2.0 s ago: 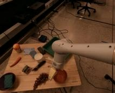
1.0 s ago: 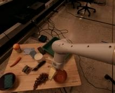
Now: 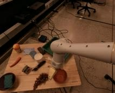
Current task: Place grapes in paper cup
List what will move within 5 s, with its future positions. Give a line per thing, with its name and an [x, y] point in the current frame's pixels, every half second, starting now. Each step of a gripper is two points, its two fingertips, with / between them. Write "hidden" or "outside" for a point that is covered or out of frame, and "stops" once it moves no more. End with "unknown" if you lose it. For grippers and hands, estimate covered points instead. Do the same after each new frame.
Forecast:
robot's right gripper: [51, 78]/[60, 69] [44, 74]/[52, 63] [41, 75]/[47, 63] [41, 75]/[46, 64] [38, 81]/[42, 68] [40, 83]/[43, 70] [42, 80]/[43, 74] [43, 72]/[43, 71] [42, 73]/[43, 68] [43, 71]/[43, 70] [42, 72]/[43, 69]

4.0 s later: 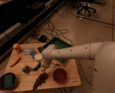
bunch of dark red grapes: [40, 80] [40, 80] [40, 80] [40, 81] [39, 83] [38, 83] [38, 83] [38, 83] [38, 83] stops
robot's right gripper: [42, 73]/[43, 68] [43, 71]/[43, 70] [42, 72]/[43, 69] [41, 77]/[43, 68] [41, 78]/[43, 69] [41, 78]/[42, 70] [42, 78]/[43, 70] [41, 79]/[42, 71] [41, 79]/[42, 71] [41, 76]/[41, 74] [42, 75]/[42, 75]

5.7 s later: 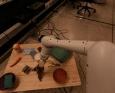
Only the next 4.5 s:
bunch of dark red grapes: [39, 72] [36, 61] [36, 47] [40, 43] [39, 46] [39, 48] [38, 51] [38, 52] [38, 54] [38, 55]
robot's right gripper: [41, 65]/[41, 65] [37, 55]/[37, 54] [37, 42]/[37, 41] [40, 38]/[40, 37] [37, 42]/[38, 41] [37, 44]/[37, 44] [37, 46]/[37, 45] [37, 47]/[38, 47] [37, 51]/[39, 48] [37, 54]/[40, 47]

